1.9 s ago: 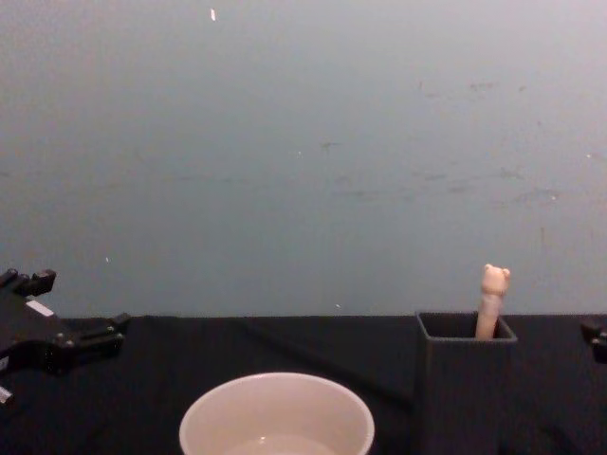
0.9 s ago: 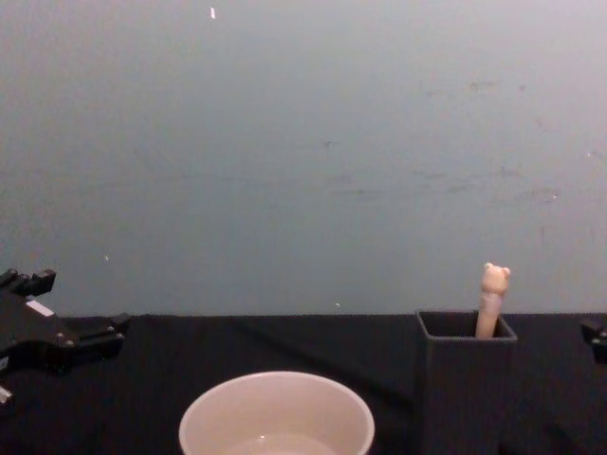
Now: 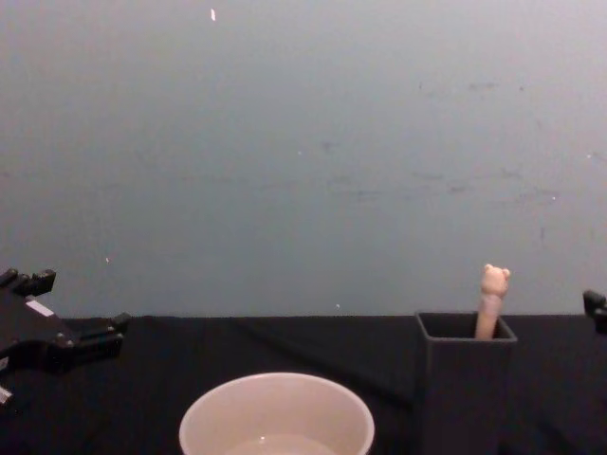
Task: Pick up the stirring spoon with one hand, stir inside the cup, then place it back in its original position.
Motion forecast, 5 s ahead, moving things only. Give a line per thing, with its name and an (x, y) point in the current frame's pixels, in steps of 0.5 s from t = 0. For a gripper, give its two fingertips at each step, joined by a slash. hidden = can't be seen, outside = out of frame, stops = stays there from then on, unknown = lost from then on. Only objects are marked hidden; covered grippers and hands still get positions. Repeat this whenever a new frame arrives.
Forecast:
robot's right gripper: (594, 302)/outside (572, 280)/outside (511, 298)/(568, 271) (478, 288)/(532, 266) (466, 288)/(519, 270) (463, 293)/(515, 276) (463, 296)/(515, 280) (464, 295)/(513, 279) (475, 290)/(502, 282) (486, 289)/(497, 285) (486, 289)/(497, 285)

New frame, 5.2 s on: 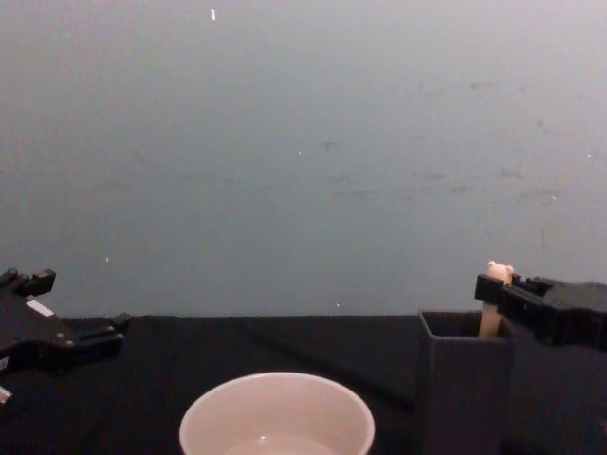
spoon with pink bear handle: (483, 365) (487, 326) (488, 261) (473, 203) (410, 224) (353, 251) (322, 303) (290, 355) (258, 376) (242, 362) (264, 341)
robot's right gripper: (486, 287)/(498, 283) (495, 251)/(507, 249) (512, 178)/(523, 177) (501, 108)/(512, 108) (432, 126)/(443, 125) (354, 167)/(366, 163) (305, 222)/(316, 214) (274, 277)/(284, 266) (232, 302)/(243, 289) (211, 283)/(223, 270) (241, 260)/(252, 248)

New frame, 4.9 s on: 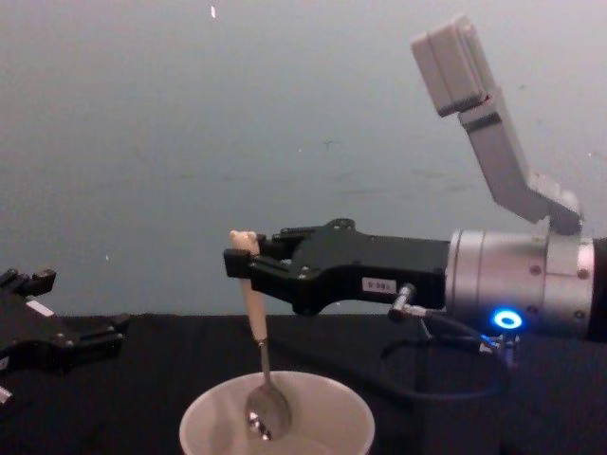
spoon with pink bear handle: (260, 337) (279, 358) (267, 376) (267, 377) (289, 367) (305, 359) (294, 359) (282, 358) (283, 375) (283, 397) (250, 392)
robot's right gripper: (236, 260)/(247, 249) (257, 274)/(268, 262) (246, 300)/(256, 286) (217, 279)/(229, 266) (264, 257)/(275, 245) (275, 291)/(285, 277) (227, 309)/(239, 295) (232, 294)/(244, 281) (279, 289)/(289, 276) (252, 326)/(262, 310) (214, 317)/(226, 302)

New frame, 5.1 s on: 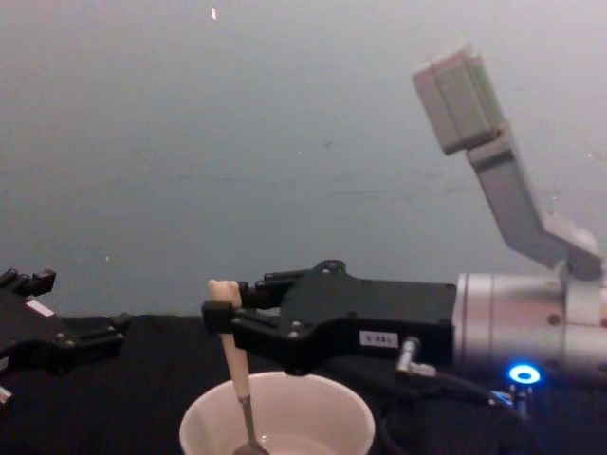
spoon with pink bear handle: (243, 391) (283, 367) (288, 359) (283, 355) (308, 291) (360, 207) (411, 180) (456, 182) (478, 206) (478, 243) (472, 280)
robot's right gripper: (214, 313)/(226, 299) (258, 284)/(269, 273) (268, 305)/(279, 291) (258, 283)/(270, 272) (301, 207)/(313, 201) (371, 112)/(384, 110) (430, 89)/(442, 88) (479, 93)/(490, 92) (498, 119)/(509, 116) (483, 162)/(495, 159) (469, 209)/(481, 205)

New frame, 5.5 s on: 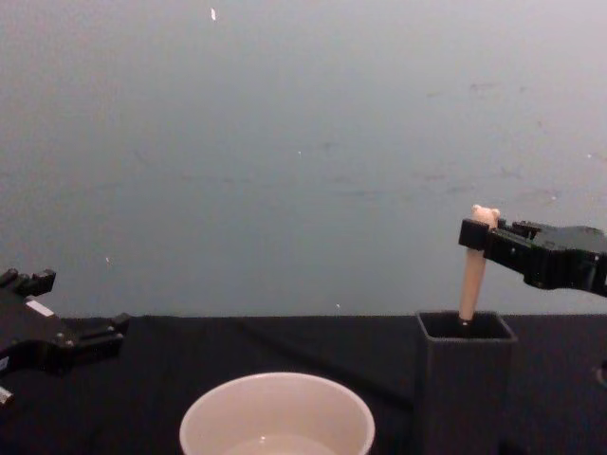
spoon with pink bear handle: (466, 317) (472, 328) (478, 339) (477, 340) (476, 348) (475, 369) stops
robot's right gripper: (470, 232)/(482, 229) (481, 241)/(493, 239) (486, 258)/(497, 256) (486, 259)/(497, 257) (483, 258)/(497, 256) (468, 260)/(506, 253) (483, 212)/(543, 200) (585, 221)/outside (601, 275)/outside stops

